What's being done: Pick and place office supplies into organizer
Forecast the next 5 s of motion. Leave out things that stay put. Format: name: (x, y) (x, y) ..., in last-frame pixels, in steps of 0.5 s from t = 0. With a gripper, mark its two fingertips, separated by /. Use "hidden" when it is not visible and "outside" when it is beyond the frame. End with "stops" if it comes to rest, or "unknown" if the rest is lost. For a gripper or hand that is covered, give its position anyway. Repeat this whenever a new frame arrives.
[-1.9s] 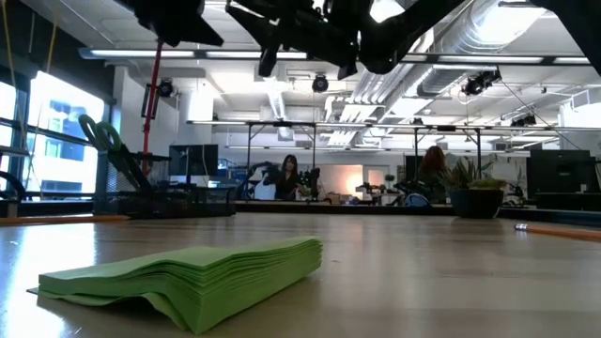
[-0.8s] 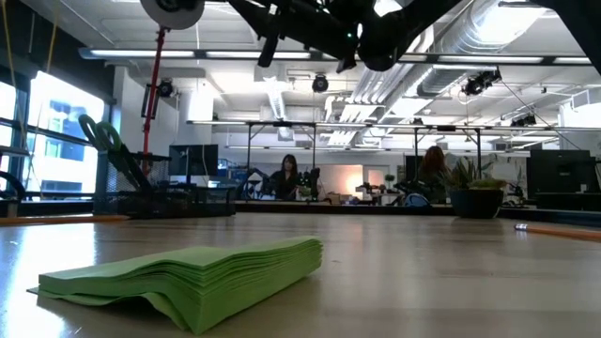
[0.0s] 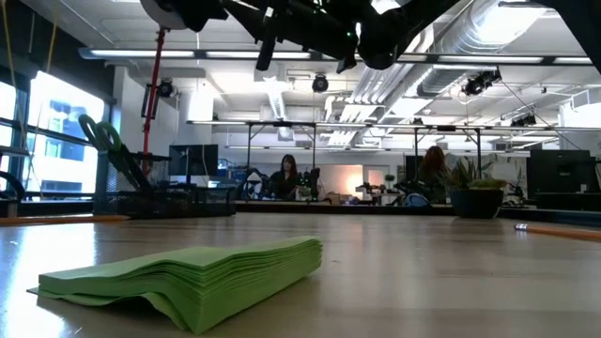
robot's left gripper: (217, 5)/(224, 13) (219, 3)/(227, 10) outside/(228, 3) (220, 5)/(220, 6) (209, 9)/(209, 9) (227, 67)/(227, 67) (193, 117)/(193, 117) (165, 160)/(165, 160) (165, 164)/(166, 165) (167, 160)/(170, 163) (197, 116)/(193, 113)
robot's right gripper: outside outside/(217, 0) outside outside/(214, 5) (222, 16)/(221, 25) (234, 55)/(232, 61) (269, 72)/(269, 74) (262, 99)/(262, 102) (262, 100)/(262, 103) (264, 102)/(264, 105) (281, 111)/(277, 116)

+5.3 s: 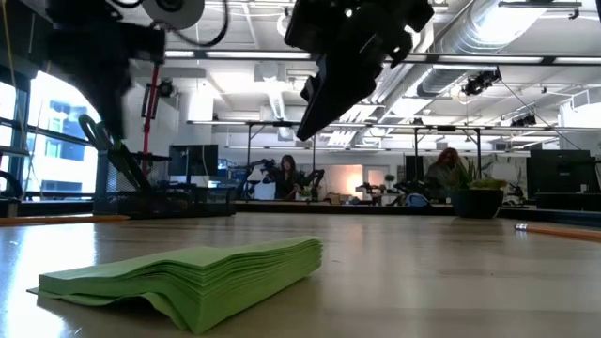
orange pencil: (53, 220) (53, 220) (58, 214) (71, 200) (112, 145) (160, 102) (174, 94) (181, 93) (192, 95) (224, 107) (235, 77)
robot's left gripper: (123, 139)/(120, 139) (34, 194)/(31, 196) (11, 226)/(9, 229) (26, 213)/(26, 213) (99, 146)/(99, 145) (145, 109)/(145, 108) (165, 103)/(165, 103) (174, 97)/(174, 97) (178, 96)/(178, 96) (214, 76)/(217, 72) outside
robot's right gripper: (306, 135)/(302, 139) (308, 138)/(303, 140) (297, 137)/(293, 138) (289, 135)/(286, 137) (251, 117)/(247, 112) (228, 67)/(224, 57) (228, 80)/(220, 57) (231, 87)/(226, 73) (239, 97)/(239, 95) (260, 121)/(260, 121) (262, 108)/(262, 108)

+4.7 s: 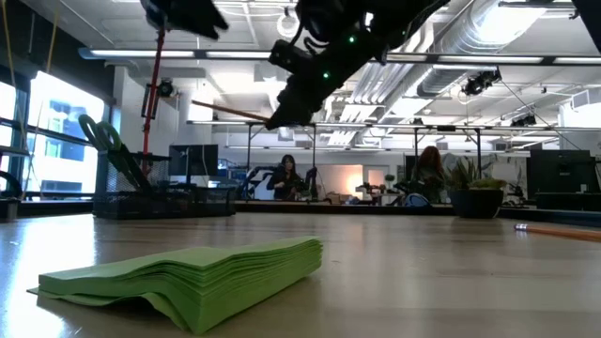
orange pencil: (237, 113) (235, 54) hidden hidden hidden (209, 27) (196, 48) (174, 84) (152, 119) (146, 98) (140, 58)
robot's left gripper: (218, 35)/(226, 28) outside outside outside outside outside (185, 20)/(185, 20) (162, 59)/(162, 59) (152, 86)/(152, 86) (161, 71)/(161, 71) (149, 40)/(149, 40)
robot's right gripper: (267, 128)/(267, 127) (253, 75)/(254, 74) outside outside (210, 6)/(210, 7) (212, 20)/(213, 21) (236, 83)/(238, 85) stops

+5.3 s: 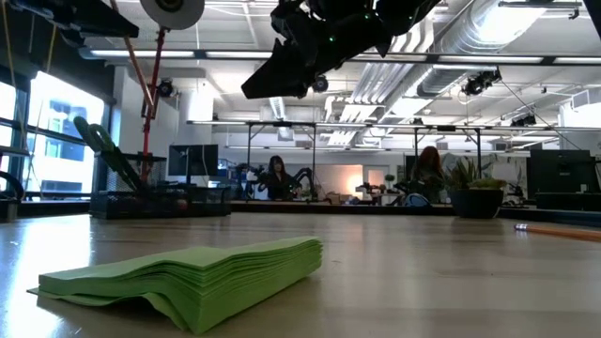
orange pencil: (131, 53) (140, 39) (143, 68) (147, 97) (137, 133) (125, 158) (124, 158) (122, 159) (122, 159) (122, 159) hidden
robot's left gripper: (137, 32)/(137, 32) (139, 11)/(139, 11) (158, 26)/(158, 26) (159, 81)/(159, 81) (152, 94)/(153, 93) (151, 95)/(157, 91) (167, 37)/(163, 28) (168, 33)/(166, 29) (167, 36)/(166, 32) (164, 48)/(163, 45) (163, 48)/(162, 44)
robot's right gripper: (241, 89)/(244, 95) (238, 86)/(240, 91) (238, 87)/(240, 91) (245, 98)/(247, 102) (246, 98)/(247, 103) (246, 98)/(247, 103) (237, 87)/(238, 95) (113, 65)/(109, 71) (5, 147)/outside outside outside

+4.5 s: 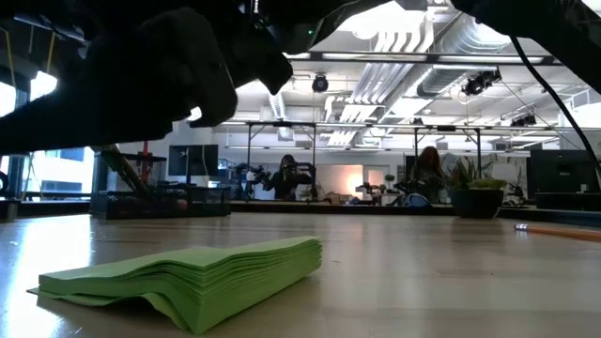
small binder clip: hidden hidden hidden hidden hidden (64, 149) (112, 146) (134, 168) (122, 220) stops
robot's left gripper: (164, 48)/(163, 45) (163, 48)/(162, 44) (162, 51)/(160, 47) (163, 60)/(162, 56) (163, 60)/(162, 56) (163, 60)/(162, 56) (157, 27)/(155, 23) stops
robot's right gripper: outside outside outside outside outside (3, 160)/(1, 159) (126, 147)/(128, 145) (132, 139)/(135, 138) (135, 148)/(141, 148) (114, 210)/(124, 204) (116, 206)/(130, 207)

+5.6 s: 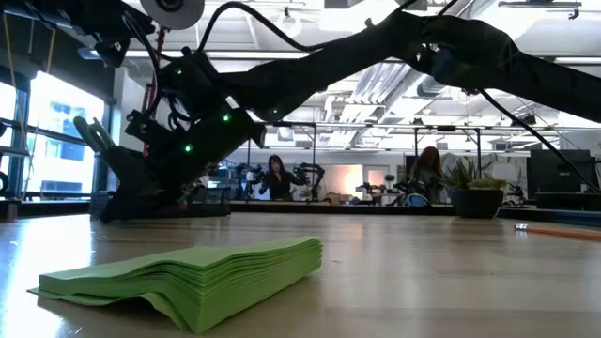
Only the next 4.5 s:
robot's left gripper: (154, 29)/(152, 25) (154, 30)/(152, 26) (144, 64)/(143, 60) (129, 41)/(128, 37) outside (158, 43)/(157, 39) (91, 135)/(88, 136) (51, 166)/(46, 167) (83, 182)/(84, 183) (79, 193)/(81, 195)
robot's right gripper: (104, 224)/(121, 222) (78, 211)/(93, 210) (93, 217)/(106, 214) (189, 186)/(193, 182) (254, 180)/(255, 177) (327, 103)/(327, 101) (354, 139)/(355, 137) (356, 154)/(357, 153) (344, 141)/(344, 141) (338, 139)/(337, 138)

